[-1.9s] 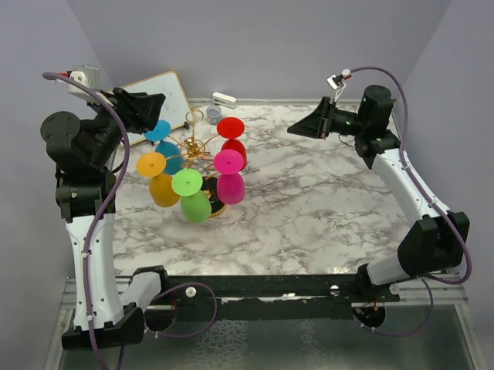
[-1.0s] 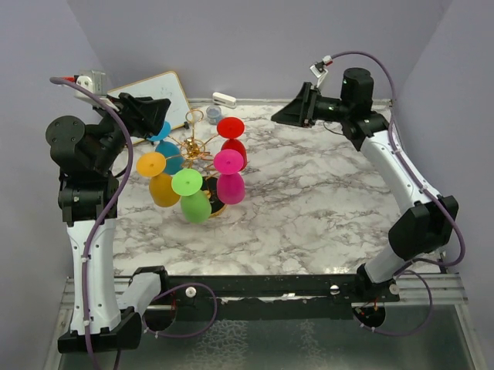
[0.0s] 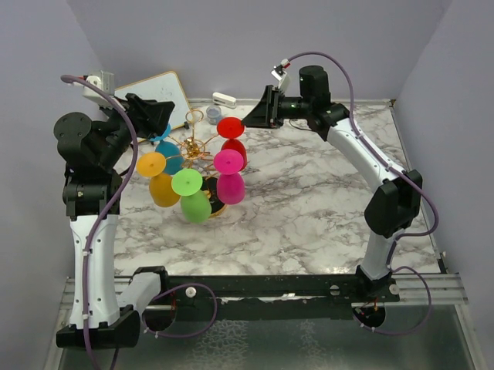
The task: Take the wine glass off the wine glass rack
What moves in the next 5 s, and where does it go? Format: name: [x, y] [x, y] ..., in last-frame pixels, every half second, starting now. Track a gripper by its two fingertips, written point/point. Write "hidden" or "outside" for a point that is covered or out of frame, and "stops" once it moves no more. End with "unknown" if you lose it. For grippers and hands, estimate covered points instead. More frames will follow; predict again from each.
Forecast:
red wine glass: [232, 147] [232, 147] [231, 146] [231, 140] [227, 141] [230, 141] [251, 127] [287, 111] [315, 108] [342, 104] [334, 99]
robot's left gripper: [158, 100]/[172, 101] [158, 101]/[172, 102] [158, 101]/[172, 102] [159, 102]/[173, 103] [159, 102]/[173, 103] [159, 102]/[173, 103] [164, 99]/[177, 100] [190, 82]/[200, 83] [291, 95]/[298, 97] [296, 119]/[302, 117] [291, 124]/[298, 118]
robot's right gripper: [241, 124]/[245, 126] [237, 124]/[240, 125] [234, 126]/[235, 126] [232, 123]/[233, 123] [228, 126]/[228, 126] [223, 133]/[224, 133] [244, 129]/[245, 128] [284, 114]/[285, 114] [324, 136]/[326, 136] [323, 137]/[325, 136] [312, 130]/[314, 129]

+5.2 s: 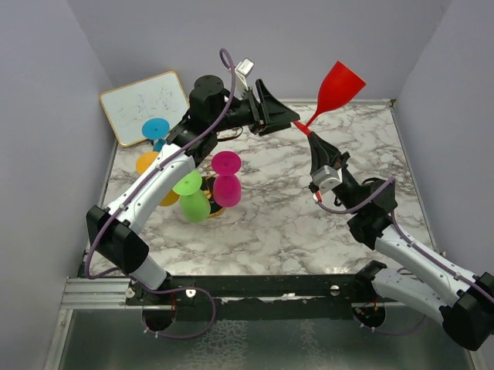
red wine glass: [330, 97] [329, 95] [328, 98] [309, 97] [273, 87] [231, 105] [228, 110] [234, 110] [243, 107] [319, 47] [341, 105]
robot's left gripper: [291, 123]/[299, 115] [291, 124]/[298, 116] [294, 121]/[295, 119] [283, 115]/[283, 115] [232, 92]/[232, 92] [186, 111]/[186, 111] [188, 115]/[188, 115] [193, 116]/[193, 117] [184, 115]/[206, 117] [173, 116]/[196, 116] [179, 115]/[201, 116]
robot's right gripper: [309, 133]/[310, 132] [301, 134]/[303, 133] [300, 134]/[302, 133] [297, 143]/[318, 128] [308, 141]/[309, 140] [282, 111]/[297, 104] [269, 113]/[282, 103] [259, 113]/[271, 104] [266, 103]/[267, 102] [340, 55]/[341, 55] [356, 112]/[357, 113]

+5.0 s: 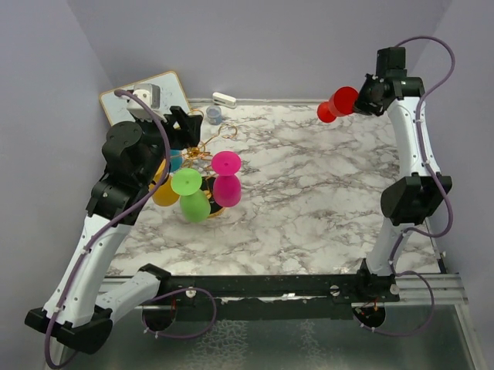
red wine glass: [340, 104] [344, 123] [347, 142] [349, 152] stops
pink wine glass: [227, 183] [227, 183] [227, 183] [227, 183] [227, 183] [227, 183] [227, 183] [227, 183] [226, 175] [234, 167] [229, 166]
robot's left gripper: [178, 115]/[200, 116] [185, 119]/[206, 121] [181, 120]/[202, 121] [182, 121]/[203, 123] [182, 123]/[203, 124] [177, 127]/[198, 129] [177, 130]/[198, 131] stops
robot's right gripper: [355, 110]/[356, 111] [361, 138]/[362, 138] [361, 157]/[363, 157] [357, 149]/[377, 162] [288, 137]/[303, 141] [252, 154]/[260, 156] [240, 161]/[246, 162] [234, 166]/[238, 166] [233, 164]/[234, 165] [233, 156]/[234, 156] [231, 157]/[232, 157]

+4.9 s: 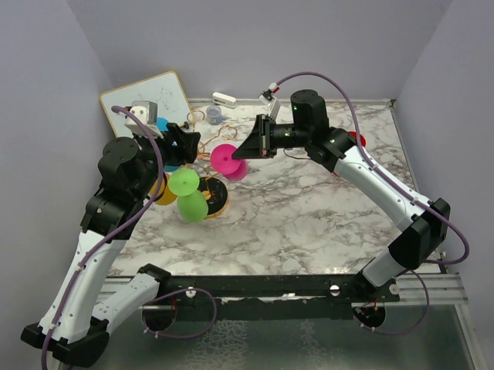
pink wine glass: [232, 164] [225, 167] [219, 169] [217, 172] [236, 175] [273, 145] [312, 112] [299, 102] [292, 103] [288, 119] [273, 119]
robot's left gripper: [178, 132]/[199, 133] [179, 133]/[199, 133] [179, 133]/[200, 133] [181, 133]/[201, 133] [185, 122]/[206, 123] [210, 109]/[234, 114] [254, 119]/[257, 117] [259, 127]/[263, 120] [260, 126]/[262, 121] [261, 127]/[262, 127] [241, 114]/[241, 114]
robot's right gripper: [232, 157]/[233, 157] [227, 158]/[228, 158] [221, 156]/[222, 156] [217, 160]/[217, 160] [239, 176]/[239, 176] [281, 159]/[281, 158] [294, 145]/[295, 144] [278, 140]/[279, 139] [269, 140]/[271, 139] [272, 143]/[275, 142] [293, 146]/[313, 135]

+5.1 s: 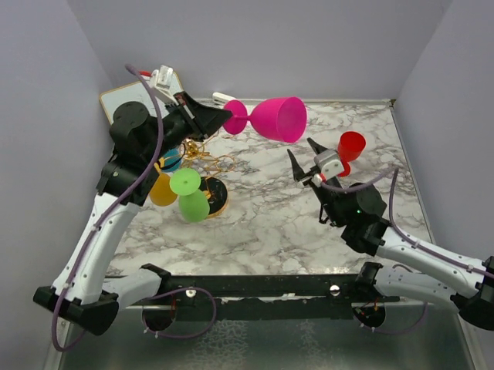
pink wine glass: [269, 119] [241, 112] [245, 121] [249, 124] [253, 122] [258, 120] [285, 98] [327, 64] [373, 97] [378, 140] [376, 152]
robot's left gripper: [230, 111]/[230, 111] [187, 111]/[188, 111] [192, 114]/[192, 114] [211, 117]/[211, 117] [216, 115]/[217, 116] [221, 114]/[222, 114] [212, 111]/[237, 112] [202, 109]/[229, 113] [196, 110]/[224, 116] [198, 116]/[225, 121] [197, 117]/[225, 122]
robot's right gripper: [288, 148]/[306, 138] [269, 157]/[273, 155] [284, 136]/[291, 129] [290, 118]/[298, 106] [288, 116]/[295, 107] [285, 113]/[287, 110] [297, 100]/[298, 100] [343, 58]/[344, 58] [398, 114]/[399, 115] [397, 146]/[398, 147] [393, 159]/[394, 160]

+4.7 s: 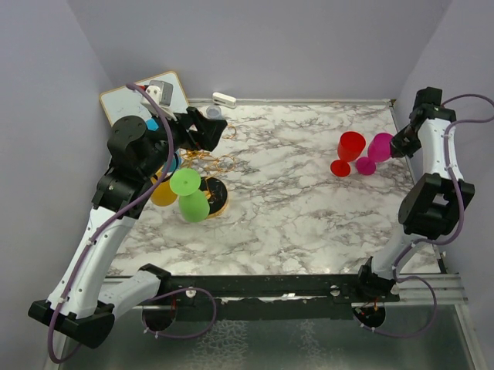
robot's left gripper: [198, 116]/[225, 121] [197, 118]/[225, 123] [196, 120]/[224, 125] [194, 120]/[222, 125] [173, 106]/[200, 106] [135, 115]/[156, 105] [130, 124]/[150, 114] [139, 131]/[159, 124] [165, 144]/[180, 140] [132, 132]/[153, 125] [129, 133]/[151, 126]
robot's right gripper: [393, 156]/[394, 157] [392, 159]/[393, 161] [388, 150]/[393, 155] [358, 109]/[369, 117] [251, 165]/[260, 164] [235, 182]/[240, 180] [212, 194]/[218, 194] [195, 195]/[201, 195] [210, 191]/[216, 189] [192, 184]/[199, 183] [191, 174]/[199, 173]

